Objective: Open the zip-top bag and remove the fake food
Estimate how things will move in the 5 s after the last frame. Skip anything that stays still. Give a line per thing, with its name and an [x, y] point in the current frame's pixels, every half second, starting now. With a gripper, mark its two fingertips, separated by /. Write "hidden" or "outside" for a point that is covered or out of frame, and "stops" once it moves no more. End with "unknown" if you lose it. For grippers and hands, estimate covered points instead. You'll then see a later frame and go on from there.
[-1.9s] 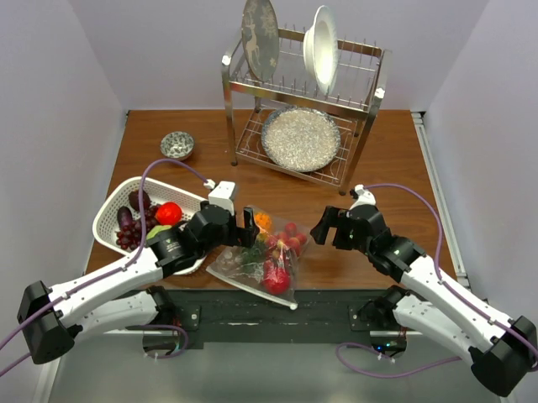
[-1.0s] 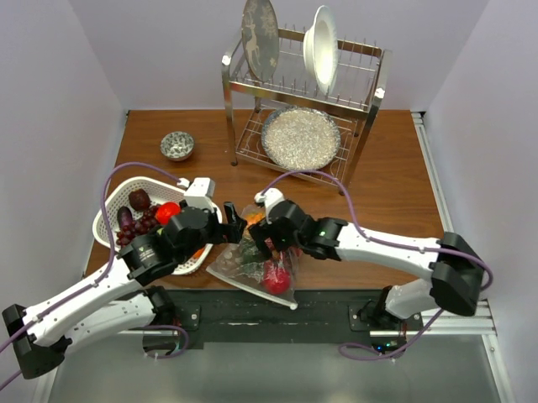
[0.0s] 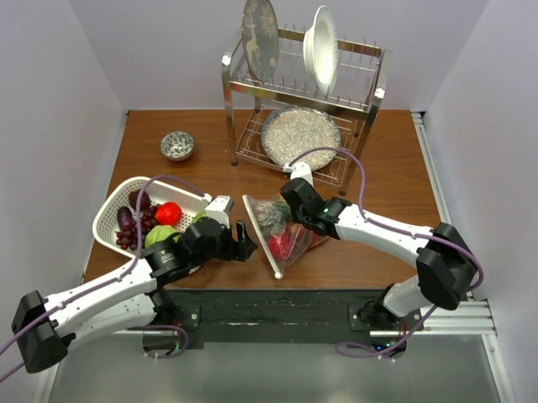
bunch of small red fake berries: [304, 234] [304, 229] [304, 228] [304, 228] [304, 226] stops
robot's left gripper: [236, 242]/[256, 246] [256, 264]/[266, 265] [264, 275]/[272, 276] [266, 276]/[272, 276] [268, 274]/[273, 275] [268, 274]/[273, 275] [269, 273]/[276, 274] [272, 273]/[278, 274] [275, 273]/[281, 274] [279, 271]/[284, 272] [282, 272]/[283, 272]
robot's right gripper: [298, 208]/[301, 208] [295, 225]/[311, 223] [285, 274]/[295, 274] [278, 272]/[284, 272] [278, 273]/[283, 274] [278, 270]/[278, 270] stops

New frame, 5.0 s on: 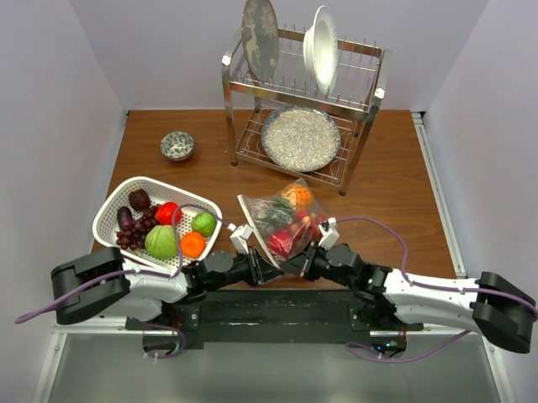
red fake apple: [280, 243] [282, 245] [282, 251] stops
robot's left gripper: [282, 271]/[283, 272] [281, 274]/[282, 274] [279, 273]/[282, 273] [278, 276]/[282, 277] [279, 282]/[282, 282] [281, 279]/[282, 279] [272, 263]/[273, 263] [267, 271]/[274, 272] [275, 284]/[282, 285] [280, 281]/[285, 282] [279, 281]/[281, 281]
robot's right gripper: [281, 266]/[281, 266] [282, 270]/[282, 270] [284, 277]/[284, 277] [284, 276]/[284, 276] [285, 275]/[285, 275] [284, 275]/[284, 275] [286, 279]/[286, 279] [287, 279]/[287, 279] [283, 277]/[283, 277] stops

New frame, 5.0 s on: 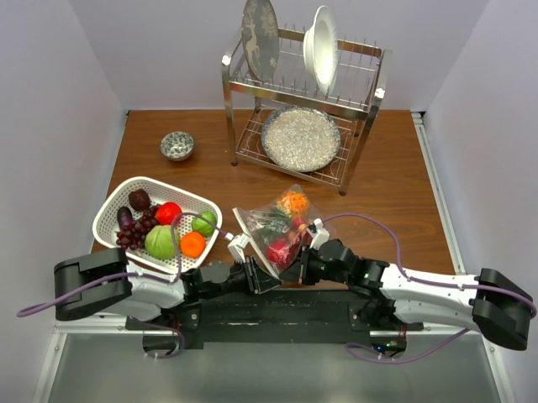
red fake apple: [280, 253] [280, 252] [281, 251] [283, 250] [284, 250] [283, 250] [280, 257] hidden [271, 261] [270, 256] [275, 259]
robot's left gripper: [279, 281]/[281, 281] [277, 278]/[278, 278] [266, 258]/[267, 257] [247, 231]/[248, 231] [238, 218]/[239, 217] [236, 208]/[238, 207] [239, 207]/[241, 207] [240, 209]/[241, 209] [240, 214]/[242, 213] [229, 224]/[241, 227] [255, 260]/[268, 264]
robot's right gripper: [280, 277]/[280, 277] [280, 277]/[280, 277] [282, 275]/[282, 275] [287, 276]/[287, 276] [291, 278]/[291, 278] [292, 278]/[293, 278] [264, 259]/[281, 247] [263, 258]/[278, 244] [274, 241]/[274, 241] [273, 233]/[273, 233] [281, 240]/[281, 240]

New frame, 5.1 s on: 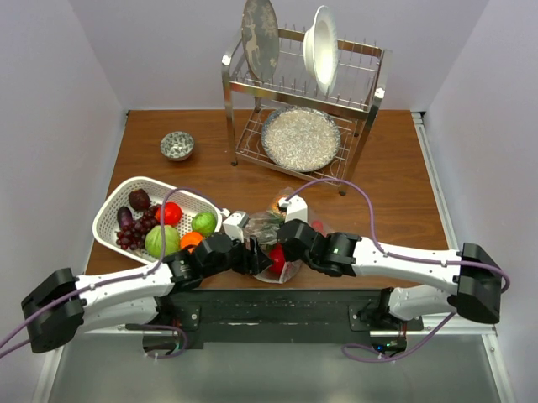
red fake apple: [276, 259] [277, 263] [276, 262] [262, 260] [198, 197] [152, 190] [154, 198] stops
robot's left gripper: [257, 257]/[272, 261] [266, 262]/[285, 270] [267, 263]/[286, 270] [253, 260]/[272, 267] [185, 204]/[207, 196] [140, 203]/[160, 188] [138, 203]/[162, 186] [221, 229]/[238, 227] [261, 256]/[271, 257] [265, 240]/[277, 241] [263, 233]/[272, 232]
robot's right gripper: [283, 243]/[283, 243] [291, 256]/[291, 256] [290, 256]/[290, 256] [293, 251]/[293, 251] [294, 249]/[294, 249] [292, 250]/[292, 250] [291, 249]/[291, 249] [284, 241]/[284, 241] [284, 239]/[284, 239] [283, 242]/[283, 242] [283, 244]/[283, 244]

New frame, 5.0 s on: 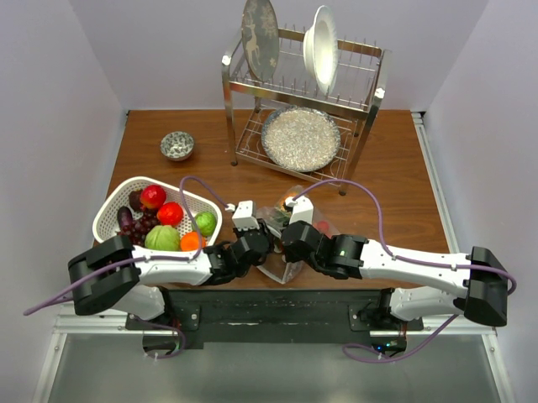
clear zip-top bag: [291, 236] [291, 235] [288, 236] [288, 240] [286, 236] [284, 237] [286, 237] [289, 235] [282, 229] [284, 231] [284, 226]
small fake pineapple: [282, 214] [284, 214] [287, 215] [287, 226] [279, 232] [279, 233] [284, 230] [286, 232] [276, 223] [282, 226] [283, 220]
bunch of small red fake berries: [305, 237] [306, 238] [294, 240] [295, 245] [298, 244] [293, 244] stops
robot's left gripper: [264, 232]/[273, 231] [272, 229]/[272, 229] [282, 219]/[282, 219] [282, 229]/[282, 229] [267, 237]/[267, 237] [263, 228]/[263, 228] [278, 224]/[278, 224] [283, 232]/[283, 232] [261, 209]/[261, 209] [278, 211]/[278, 211] [286, 216]/[286, 216]
robot's right gripper: [283, 244]/[283, 244] [287, 241]/[287, 241] [290, 225]/[290, 225] [295, 213]/[295, 213] [293, 210]/[293, 210] [295, 224]/[295, 224] [292, 209]/[292, 209] [295, 202]/[295, 202] [300, 213]/[300, 213] stops

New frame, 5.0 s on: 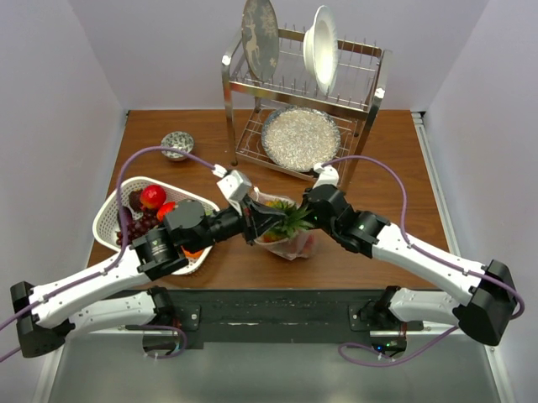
clear zip-top bag: [284, 226] [281, 224] [279, 223] [279, 222] [279, 222] [279, 222] [279, 222] [279, 222] [285, 222] [295, 223] [294, 226]
small fake pineapple: [283, 220] [266, 197] [239, 170] [194, 179] [180, 191] [182, 201] [186, 206] [187, 215] [184, 219] stops
bunch of small red fake berries: [294, 242] [285, 238] [284, 235] [283, 235] [283, 235] [283, 235] [283, 235] [283, 235] [291, 233] [304, 230] [303, 234]
robot's left gripper: [284, 214]/[284, 214] [266, 182]/[266, 182] [234, 158]/[234, 158] [184, 165]/[184, 165] [175, 190]/[175, 190] [181, 200]/[181, 200] [185, 207]/[185, 207] [168, 227]/[189, 215] [189, 188]/[208, 184] [257, 196]/[269, 197] [277, 232]/[282, 234]
robot's right gripper: [298, 211]/[298, 211] [299, 214]/[299, 214] [298, 214]/[298, 214] [298, 214]/[298, 214] [297, 214]/[297, 214] [296, 213]/[296, 213] [296, 213]/[296, 213] [295, 214]/[295, 214] [304, 207]/[304, 207] [309, 200]/[309, 200] [297, 225]/[297, 225]

